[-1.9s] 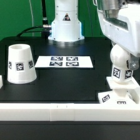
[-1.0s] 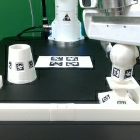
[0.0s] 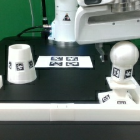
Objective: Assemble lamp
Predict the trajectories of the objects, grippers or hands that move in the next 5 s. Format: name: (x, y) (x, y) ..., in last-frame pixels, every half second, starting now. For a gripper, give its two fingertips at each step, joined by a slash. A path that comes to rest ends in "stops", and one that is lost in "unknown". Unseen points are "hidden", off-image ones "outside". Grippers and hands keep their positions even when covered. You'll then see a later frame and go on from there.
gripper: (108, 60)/outside (118, 62)/outside (122, 65)/(137, 56) (126, 66)/(129, 56) (132, 66)/(118, 56) (130, 65)/(113, 57) (128, 65)/(113, 57) (122, 65)/(120, 57) (117, 64)/(125, 58) (112, 63)/(131, 59) (108, 62)/(134, 61)

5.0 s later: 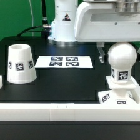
gripper: (108, 62)/(134, 61) (107, 60)/(135, 62) (110, 60)/(136, 64) (117, 58)/(136, 65) (120, 58)/(135, 66) (115, 57)/(139, 64) (112, 59)/outside (109, 61)/outside (111, 63)/(138, 58) (114, 65)/(131, 57) (122, 66)/(127, 56)

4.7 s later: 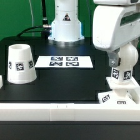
gripper: (117, 65)/(129, 56) (126, 66)/(124, 56) (131, 66)/(119, 55) (131, 66)/(114, 56) (127, 65)/(116, 56) (120, 64)/(121, 56) (117, 63)/(126, 57) (111, 62)/(131, 58) (109, 61)/(135, 59) (108, 59)/(136, 60) (110, 58)/(135, 62)

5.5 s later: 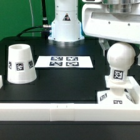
white conical lamp shade: (21, 64) (21, 64) (21, 64) (21, 64) (21, 64) (21, 64) (21, 64) (21, 64) (21, 64) (22, 64) (25, 63)
gripper: (111, 57)/(135, 63) (111, 47)/outside (105, 45)/(136, 45) (93, 44)/(122, 43) (54, 41)/(83, 39) (54, 41)/(82, 39) (27, 40)/(51, 36) (26, 41)/(50, 38) (22, 48)/(46, 45) (22, 53)/(45, 49) (31, 52)/(35, 52)

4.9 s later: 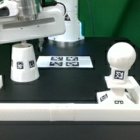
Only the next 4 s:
white square lamp base: (117, 94) (117, 94) (117, 94) (117, 94) (117, 94) (117, 94) (117, 94) (117, 93) (114, 92)
white conical lamp shade: (24, 63) (27, 63) (46, 57) (66, 38) (77, 33) (89, 26) (111, 19) (122, 42) (118, 55)
gripper: (29, 53)/(38, 51) (35, 52)/(36, 52) (59, 45)/(61, 44) (76, 22)/(78, 22) (76, 25)/(78, 24) (102, 7)/(104, 7) outside (137, 30)/(139, 29) (132, 44)/(134, 44)

